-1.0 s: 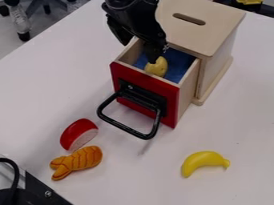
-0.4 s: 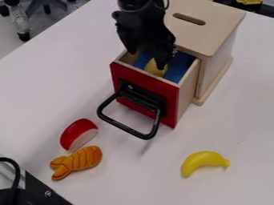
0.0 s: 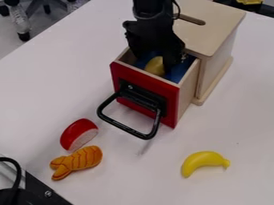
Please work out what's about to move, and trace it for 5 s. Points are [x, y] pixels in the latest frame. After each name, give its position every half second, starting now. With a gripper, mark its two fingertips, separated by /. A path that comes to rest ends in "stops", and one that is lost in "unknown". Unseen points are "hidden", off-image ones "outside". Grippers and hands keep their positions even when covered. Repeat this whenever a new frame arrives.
yellow toy potato: [156, 68] [155, 68] [145, 64] [122, 53] [100, 42] [82, 35] [81, 43] [80, 51] [81, 58] [85, 59] [86, 59]
black robot gripper: [139, 58]/[168, 72] [140, 66]/[164, 76] [132, 67]/[153, 75] [110, 58]/[132, 64] [88, 49]/[110, 54] [71, 43]/[93, 47] [70, 51]/[91, 54] [70, 58]/[90, 62] [69, 65]/[92, 68] [68, 58]/[94, 62] [67, 40]/[95, 43]

